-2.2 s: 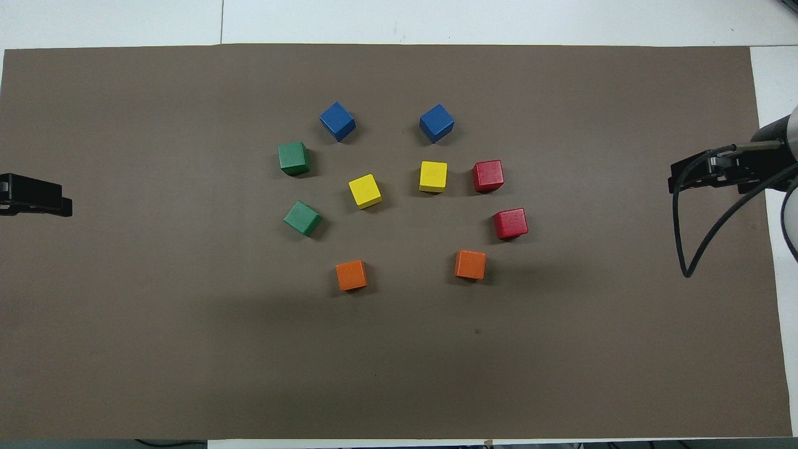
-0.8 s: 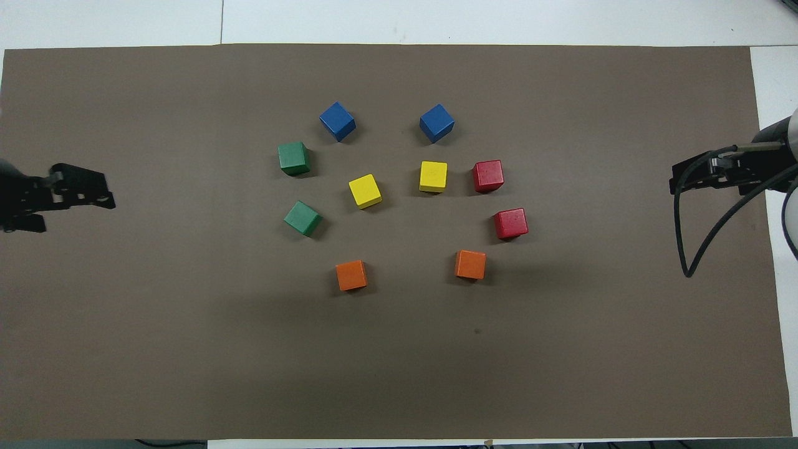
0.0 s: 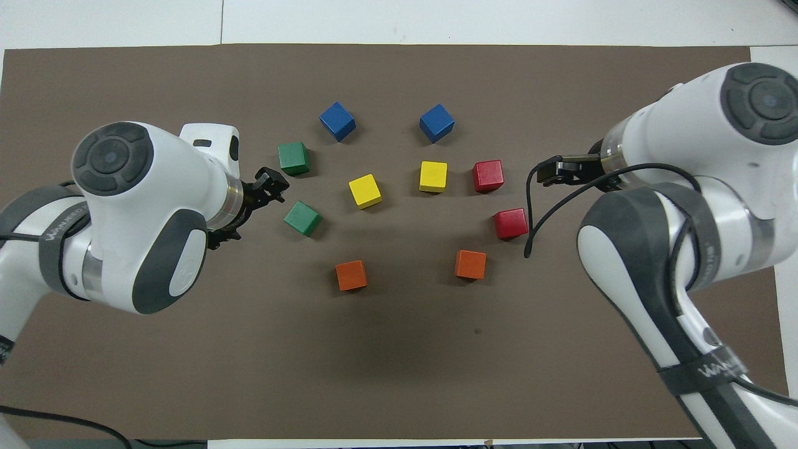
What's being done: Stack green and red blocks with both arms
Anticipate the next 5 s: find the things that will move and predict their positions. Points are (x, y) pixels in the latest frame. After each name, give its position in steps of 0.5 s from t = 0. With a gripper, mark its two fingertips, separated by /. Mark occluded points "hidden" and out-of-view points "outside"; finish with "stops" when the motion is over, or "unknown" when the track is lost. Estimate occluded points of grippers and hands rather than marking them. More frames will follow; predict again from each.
green block: (302, 218) (302, 218) (302, 218) (302, 218) (302, 218) (306, 220) (270, 212) (161, 214) (92, 219) (104, 221) (106, 221)
red block: (510, 223) (510, 223) (510, 223) (510, 223) (510, 223) (510, 223) (515, 220) (596, 193) (651, 176) (641, 185) (633, 189)
robot's left gripper: (277, 195)/(238, 230) (293, 187)/(263, 224) (317, 196)/(288, 230) (316, 198)/(287, 233) (316, 200)/(289, 233) (315, 209)/(299, 229) (291, 200)/(272, 219) (134, 202)/(107, 212) (102, 222)/(76, 227) (113, 223)/(88, 226) (114, 223)/(88, 225)
robot's right gripper: (601, 182)/(547, 179) (553, 183)/(505, 180) (544, 193)/(497, 191) (540, 210)/(495, 214) (540, 216)/(496, 222) (536, 219)/(492, 223) (525, 220)/(499, 223) (609, 170)/(581, 173) (665, 175)/(639, 177) (653, 183)/(628, 185) (646, 188)/(621, 190)

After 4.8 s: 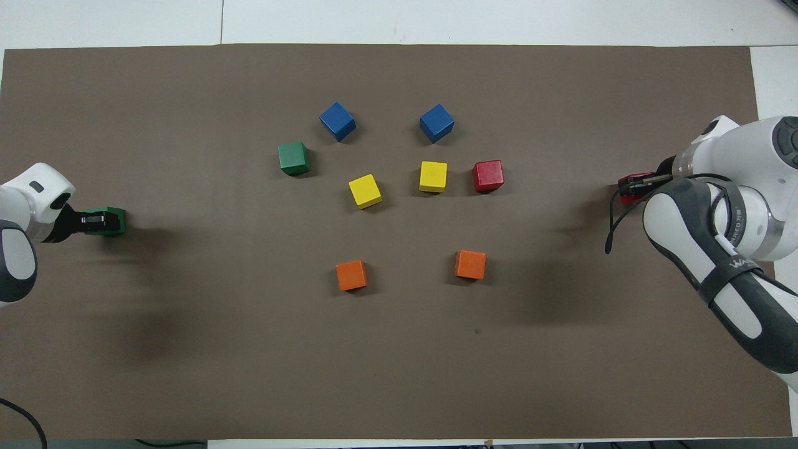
green block: (293, 157) (293, 157) (293, 157) (293, 157) (293, 157) (293, 157) (293, 157) (293, 157) (278, 153) (167, 158) (81, 199)
robot's left gripper: (114, 223)/(88, 225) (117, 223)/(86, 225) (105, 200)/(57, 203) (202, 152)/(153, 162) (278, 145)/(232, 152) (306, 140)/(263, 146) (309, 145)/(266, 148) (311, 149)/(273, 154) (299, 151)/(275, 154) (185, 144)/(157, 147) (89, 197)/(60, 197)
robot's right gripper: (649, 187)/(623, 190) (643, 190)/(619, 193) (641, 190)/(617, 193) (651, 189)/(612, 193) (688, 166)/(636, 170) (579, 164)/(528, 166) (543, 160)/(496, 162) (525, 159)/(487, 162) (510, 157)/(473, 160) stops

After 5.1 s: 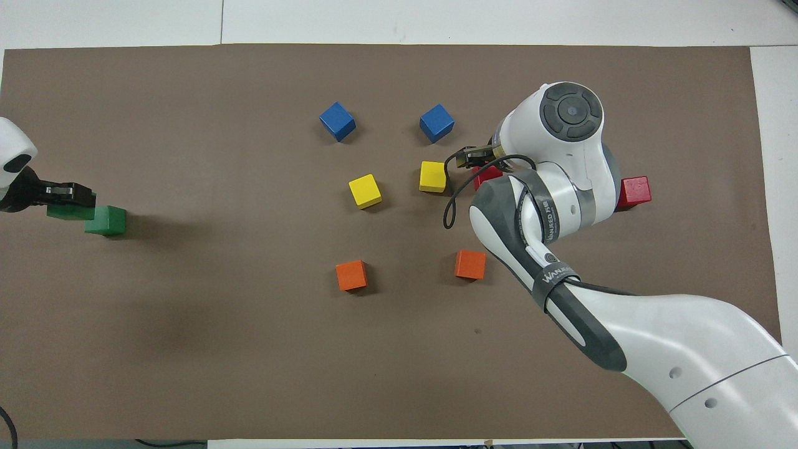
green block: (71, 206) (77, 219) (83, 220) stops
red block: (487, 176) (487, 176) (487, 176) (503, 169) (587, 134) (656, 146) (650, 179) (645, 186) stops
robot's left gripper: (88, 200)/(60, 201) (91, 213)/(64, 213) (97, 215)/(71, 216) (100, 211)/(74, 213) (105, 209)/(74, 212) (110, 209)/(65, 212) (62, 187)/(8, 188) (30, 190)/outside (36, 198)/outside (55, 201)/outside (60, 198)/outside
robot's right gripper: (514, 158)/(470, 161) (509, 160)/(467, 163) (505, 164)/(466, 166) (503, 164)/(479, 165) (599, 118)/(569, 122) (674, 133)/(645, 136) (660, 163)/(633, 165) (654, 174)/(627, 176) stops

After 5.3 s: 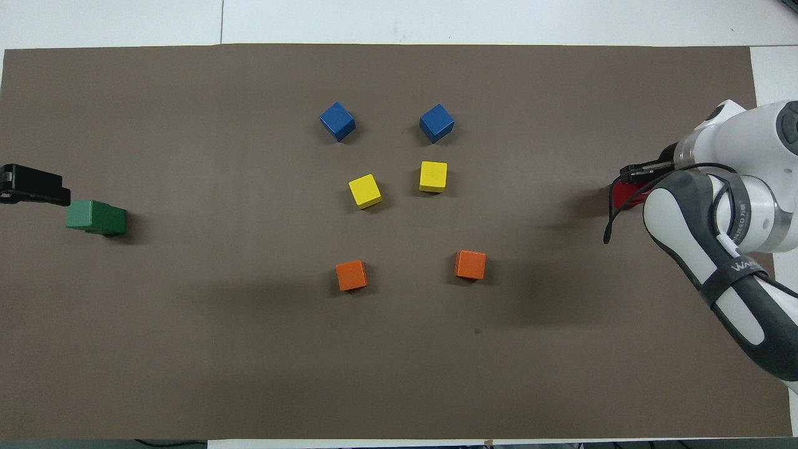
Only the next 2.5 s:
robot's right gripper: (653, 174)/(626, 177) (654, 174)/(625, 177) (666, 172)/(620, 177) (706, 173)/(651, 180) (764, 207)/(696, 215) (774, 206)/(704, 212)

